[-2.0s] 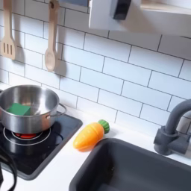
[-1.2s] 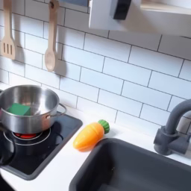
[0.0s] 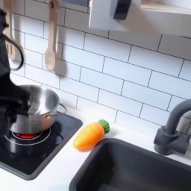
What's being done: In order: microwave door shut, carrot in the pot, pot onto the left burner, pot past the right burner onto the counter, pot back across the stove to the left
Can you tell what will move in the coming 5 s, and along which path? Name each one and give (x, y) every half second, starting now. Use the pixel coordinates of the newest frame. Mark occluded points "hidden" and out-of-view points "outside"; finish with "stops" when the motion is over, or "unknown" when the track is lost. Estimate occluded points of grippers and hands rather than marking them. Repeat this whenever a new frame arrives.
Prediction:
gripper: outside (6, 80) (12, 52) (6, 26) (4, 6) outside outside outside outside outside outside

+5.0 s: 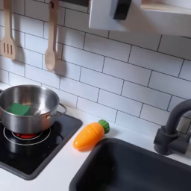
gripper: outside outside outside (7, 16) (7, 42) outside outside (15, 95) (26, 109) (29, 124) (57, 144)

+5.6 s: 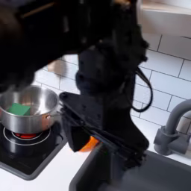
white microwave door: (140, 15) (140, 15) (140, 14) (141, 13) (144, 11) (146, 10) (148, 8) (151, 7) stops
gripper: (100, 153) (130, 144) (132, 130) (120, 114) (115, 95) (112, 82) (114, 70) (115, 65) (107, 72) (69, 80) (40, 83)

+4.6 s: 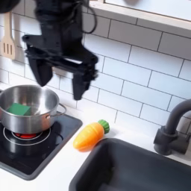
gripper: (60, 81) (41, 85) (58, 98) (69, 108) (76, 109) (79, 112) (78, 118) (76, 122) (77, 122) (80, 125) (80, 130)

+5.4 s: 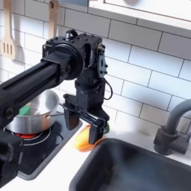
orange toy carrot: (91, 135) (91, 135) (91, 135) (91, 135) (90, 135) (87, 126) (75, 114) (62, 103) (48, 92) (41, 93) (38, 101)
gripper: (83, 130) (81, 133) (82, 135) (84, 135) (84, 136) (83, 125) (68, 107) (53, 100) (42, 92) (33, 92) (33, 97)

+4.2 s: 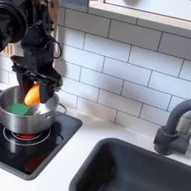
orange toy carrot: (43, 91) (39, 95) (37, 107) (37, 113) (36, 113) (36, 114) (36, 114) (33, 113) (30, 113) (24, 113) (16, 113)
steel pot: (28, 109) (28, 109) (28, 109) (28, 109) (28, 109) (28, 109) (28, 109) (25, 109) (23, 109) (17, 110) (9, 110)
green block: (19, 112) (19, 112) (18, 111) (18, 111) (18, 111) (18, 111) (18, 111) (14, 111) (10, 111) hidden hidden
gripper: (36, 91) (33, 94) (33, 96) (31, 95) (29, 101) (27, 105) (25, 103) (17, 102) (11, 101) (1, 100) outside

